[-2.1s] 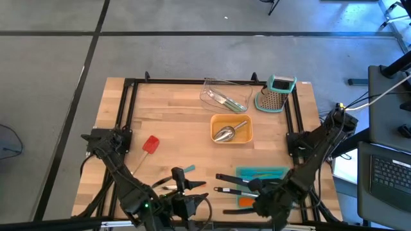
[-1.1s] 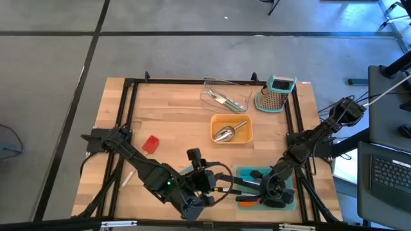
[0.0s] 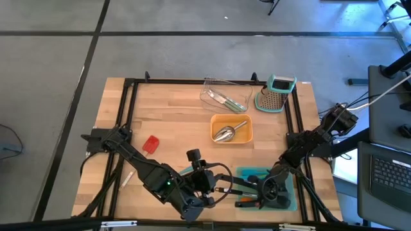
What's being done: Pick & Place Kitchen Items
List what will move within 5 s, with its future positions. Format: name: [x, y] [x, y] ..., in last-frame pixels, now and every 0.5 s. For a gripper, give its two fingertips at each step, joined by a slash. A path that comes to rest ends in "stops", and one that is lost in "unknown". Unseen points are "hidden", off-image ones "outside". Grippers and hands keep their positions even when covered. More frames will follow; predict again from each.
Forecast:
black spatula with metal neck: [267, 202] [263, 199] [258, 201] [258, 202] [258, 202] [259, 202] [265, 199] [267, 199] stops
robot's left gripper: [219, 164]/[222, 173] [219, 165]/[222, 174] [220, 167]/[222, 176] [219, 169]/[222, 177] [219, 169]/[221, 178] [218, 174]/[220, 183] [217, 176]/[219, 185] [217, 176]/[219, 185] [217, 177]/[218, 186] [217, 177]/[218, 186] [201, 171]/[203, 179]
robot's right gripper: [259, 208]/[257, 207] [258, 207]/[252, 201] [257, 204]/[250, 196] [257, 201]/[250, 192] [270, 200]/[264, 192] [271, 200]/[271, 200] [273, 199]/[273, 199] [281, 199]/[281, 199] [285, 193]/[285, 193] [279, 177]/[279, 177] [260, 161]/[260, 161]

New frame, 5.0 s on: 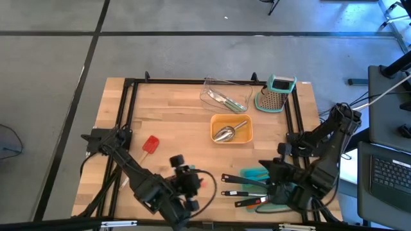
robot's left gripper: [201, 171]/[203, 179] [184, 181]/[187, 188] [174, 180]/[178, 186] [178, 171]/[180, 174] [168, 150]/[168, 150] [172, 155]/[172, 155] [179, 162]/[179, 162] [187, 172]/[187, 173] [177, 176]/[177, 176] [165, 183]/[165, 183] [164, 181]/[164, 181]
robot's right gripper: [260, 161]/[260, 161] [239, 161]/[239, 161] [220, 182]/[220, 182] [211, 165]/[211, 165] [203, 156]/[203, 156] [205, 154]/[205, 154] [203, 153]/[203, 153] [204, 153]/[204, 153] [195, 160]/[195, 160] [191, 168]/[189, 165] [192, 168]/[190, 164]

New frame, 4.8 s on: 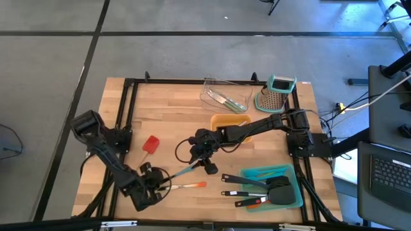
blue-handled knife: [175, 176] [179, 169] [182, 165] [183, 164] [182, 163] [183, 162] [183, 162] [184, 162] [185, 163] stops
robot's left gripper: [162, 183]/[162, 183] [167, 175]/[167, 175] [173, 170]/[173, 170] [173, 169]/[173, 169] [178, 157]/[178, 157] [178, 158]/[178, 158] [172, 164]/[172, 164] [170, 165]/[170, 165] [172, 167]/[172, 167] [174, 167]/[174, 167] [178, 164]/[178, 165]
robot's right gripper: [191, 168]/[189, 164] [195, 163]/[193, 159] [201, 160]/[198, 154] [201, 159]/[198, 152] [201, 157]/[201, 156] [201, 159]/[200, 158] [201, 164]/[200, 157] [202, 164]/[200, 157] [207, 161]/[207, 157] [208, 162]/[207, 160] [208, 163]/[208, 162]

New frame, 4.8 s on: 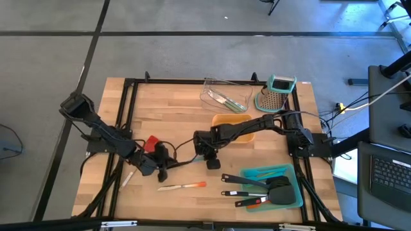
blue-handled knife: [187, 163] [188, 163] [189, 164] [191, 164] [194, 165] stops
robot's left gripper: [177, 162]/[177, 163] [180, 163]/[180, 169] [183, 159]/[183, 164] [184, 162]/[184, 163] [185, 166]/[185, 166] [188, 167]/[188, 168] [190, 160]/[191, 164] [191, 162]/[192, 166] [194, 163]/[195, 168] [194, 160]/[195, 166] [194, 165]/[194, 165]

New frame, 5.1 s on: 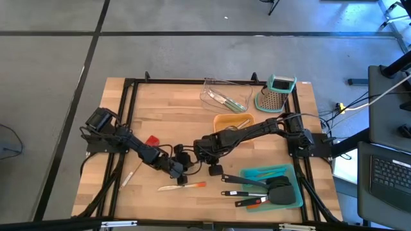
blue-handled knife: [195, 164] [196, 165] [196, 166] [196, 166] [196, 166] [196, 166] [199, 148] [202, 131] [207, 110] [216, 83] [224, 89]
robot's left gripper: [194, 164]/[194, 165] [196, 166]/[196, 166] [197, 165]/[198, 165] [196, 167]/[196, 167] [196, 167]/[196, 167] [196, 167]/[196, 167] [195, 167]/[195, 174] [188, 161]/[190, 170] [178, 162]/[181, 171] [172, 161]/[175, 170] [171, 161]/[175, 169]
robot's right gripper: [207, 162]/[207, 162] [208, 167]/[207, 162] [208, 166]/[208, 165] [208, 165]/[208, 165] [207, 169]/[206, 164] [207, 166]/[207, 166] [206, 168]/[206, 167] [211, 154]/[211, 153] [214, 112]/[214, 112] [226, 90]/[226, 90] [230, 97]/[230, 97]

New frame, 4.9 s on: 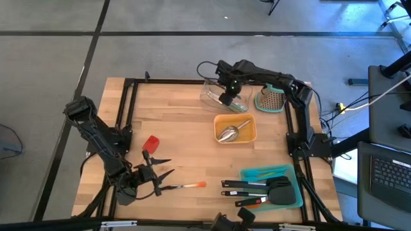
blue-handled knife: [224, 89] [225, 92] [227, 94] [228, 99] stops
robot's left gripper: [171, 161]/[175, 169] [172, 162]/[175, 171] [172, 163]/[175, 172] [172, 162]/[175, 171] [172, 161]/[175, 169] [173, 160]/[176, 169] [174, 164]/[176, 173] [178, 184]/[178, 192] [181, 193]/[181, 202] [174, 181]/[176, 189] [173, 183]/[175, 191]
robot's right gripper: [230, 96]/[230, 96] [233, 100]/[233, 99] [233, 102]/[233, 102] [236, 106]/[236, 106] [236, 108]/[237, 106] [228, 98]/[230, 94] [213, 122]/[213, 117] [202, 173]/[200, 166] [195, 181]/[194, 175] [192, 187]/[191, 180] [195, 192]/[194, 182]

